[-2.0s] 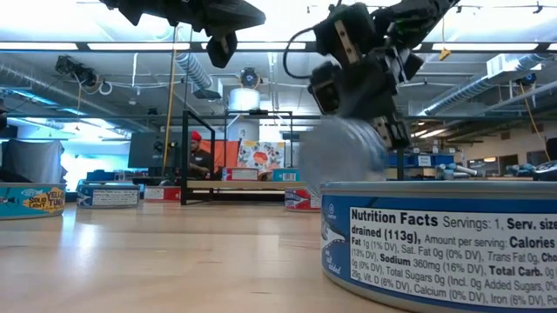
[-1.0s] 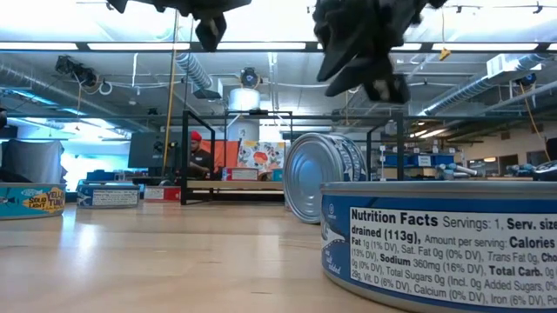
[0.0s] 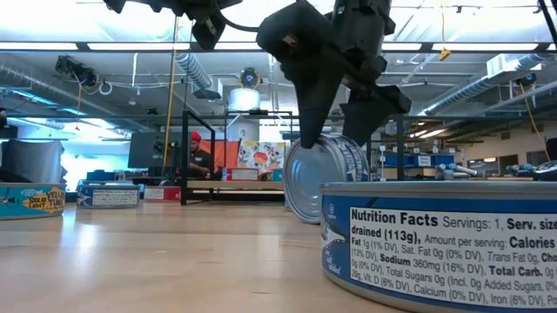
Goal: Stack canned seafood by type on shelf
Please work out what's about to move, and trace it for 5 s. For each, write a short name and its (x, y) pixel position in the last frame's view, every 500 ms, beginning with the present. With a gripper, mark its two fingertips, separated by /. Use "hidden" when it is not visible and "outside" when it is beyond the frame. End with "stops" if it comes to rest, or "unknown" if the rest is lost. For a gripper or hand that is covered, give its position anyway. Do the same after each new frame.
blue tuna can: (326, 178) (335, 141) (341, 128) (344, 151) (347, 174) stops
robot's left gripper: outside outside outside outside outside outside outside outside (178, 22)/(178, 22) (92, 60)/(92, 60) (40, 97)/(40, 94)
robot's right gripper: (309, 149)/(346, 163) (326, 139)/(340, 146) (323, 108)/(325, 104) (345, 157)/(345, 150) (350, 171)/(349, 161) (340, 130)/(343, 126) (338, 97)/(338, 98) (341, 79)/(341, 79) (386, 50)/(386, 51) (425, 58)/(425, 59) (433, 65)/(433, 65)

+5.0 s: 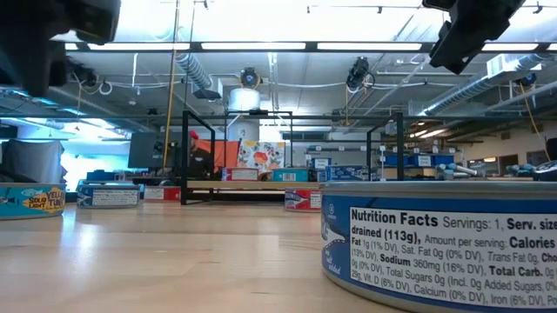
teal yellowfin tuna can: (16, 201) (16, 201) (16, 200) (16, 200) (18, 200) (20, 201) (75, 183) (165, 152) (228, 100) (230, 161) (243, 171)
robot's left gripper: (40, 97)/(40, 94) (5, 174)/(2, 173) outside (19, 157)/(19, 157) (26, 164)/(28, 165) (13, 194)/(13, 200) (59, 183)/(59, 183) (172, 107)/(172, 107) (225, 21)/(225, 20) (242, 79)/(242, 79) (260, 115)/(260, 114)
robot's right gripper: (433, 65)/(433, 65) (430, 68)/(429, 69) (428, 68)/(427, 69) (428, 68)/(427, 69) (425, 67)/(424, 68) (424, 67)/(423, 68) (416, 73)/(416, 73) (416, 73)/(415, 74) (416, 69)/(416, 69) (413, 64)/(412, 65) (412, 64)/(412, 65)

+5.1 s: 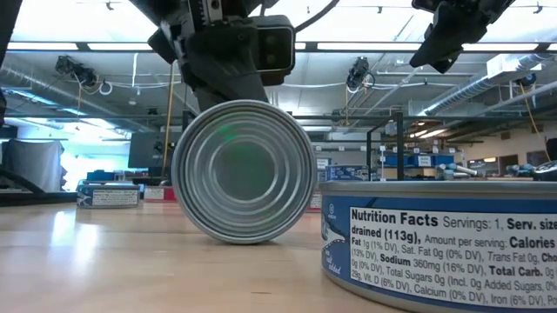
teal yellowfin tuna can: (245, 171) (263, 173) (271, 173) (255, 173) (229, 172) (208, 172) (188, 171) (206, 160) (261, 141) (276, 144) (282, 153)
robot's left gripper: (260, 119)/(260, 117) (278, 126)/(279, 103) (276, 89)/(284, 51) (248, 108)/(261, 55) (234, 127)/(241, 85) (212, 144)/(214, 116) (197, 152)/(193, 130) (198, 126)/(195, 111) (267, 120)/(272, 120) (276, 141)/(279, 146) (283, 152)/(287, 157)
robot's right gripper: (412, 64)/(412, 65) (412, 64)/(412, 65) (412, 64)/(412, 65) (414, 63)/(414, 64) (414, 63)/(414, 64) (414, 63)/(413, 64) (412, 65)/(412, 66) (411, 66)/(411, 67) (409, 68)/(409, 69) (402, 75)/(402, 75) (400, 78)/(400, 78)

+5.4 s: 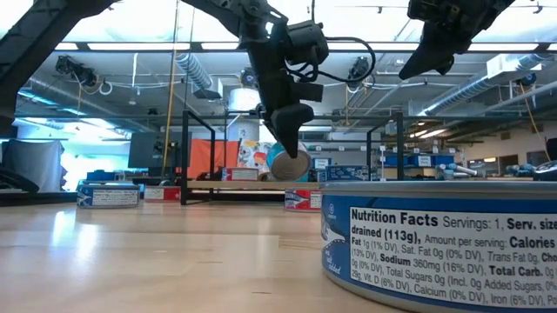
teal yellowfin tuna can: (288, 161) (293, 164) (293, 171) stops
robot's left gripper: (289, 153)/(294, 157) (291, 155)/(298, 158) (291, 160)/(301, 164) (286, 160)/(296, 164) (302, 130)/(310, 129) (358, 107)/(358, 107) (403, 68)/(403, 68) (424, 35)/(424, 35) (328, 18)/(328, 18) (275, 9)/(275, 9) (268, 4)/(268, 4)
robot's right gripper: (400, 78)/(400, 78) (400, 78)/(400, 78) (400, 78)/(400, 78) (400, 78)/(400, 79) (405, 70)/(405, 71) (450, 62)/(450, 62) (527, 119)/(527, 119) (523, 145)/(523, 145) (528, 176)/(528, 176) (526, 196)/(526, 196) (449, 203)/(449, 203)

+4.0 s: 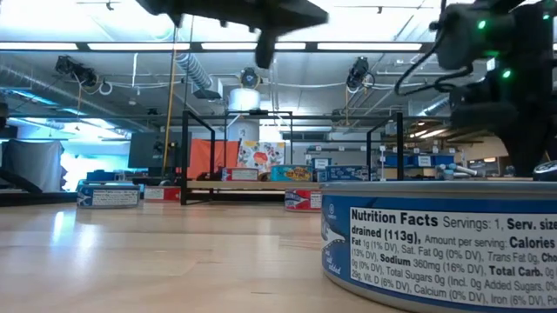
robot's left gripper: (328, 18)/(328, 18) (275, 9)/(275, 9) (268, 4)/(268, 4) (265, 14)/(265, 14) (257, 15)/(257, 14) (256, 24)/(256, 24) (256, 26)/(256, 26) (255, 39)/(255, 39) stops
robot's right gripper: (528, 176)/(528, 176) (526, 196)/(526, 196) (449, 203)/(449, 203) (389, 176)/(389, 177) (407, 85)/(410, 94) (408, 136)/(422, 155) (448, 157)/(426, 163) (439, 200)/(429, 194) (447, 189)/(437, 185) (480, 192)/(461, 188) (468, 187)/(451, 183)

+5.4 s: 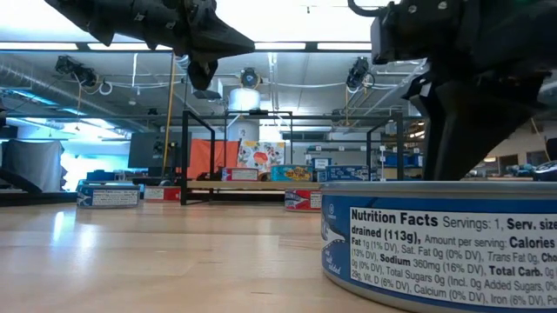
red salmon can: hidden hidden hidden hidden (388, 161) (375, 144) (371, 157) (367, 151) (323, 170) (301, 170) (311, 171)
robot's left gripper: (255, 47)/(255, 47) (255, 47)/(255, 47) (255, 48)/(255, 47) (255, 48)/(255, 48) (255, 48)/(255, 48) (255, 48)/(255, 48) (255, 48)/(255, 48) (256, 49)/(256, 49) (256, 50)/(256, 50) (249, 37)/(249, 37) outside
robot's right gripper: (445, 189)/(433, 184) (450, 198)/(437, 192) (445, 200)/(442, 199) (419, 168)/(419, 168) (409, 111)/(409, 111) (363, 65)/(363, 65) (375, 114)/(375, 114) (362, 87)/(362, 87) (357, 113)/(357, 118) (349, 12)/(336, 56) outside

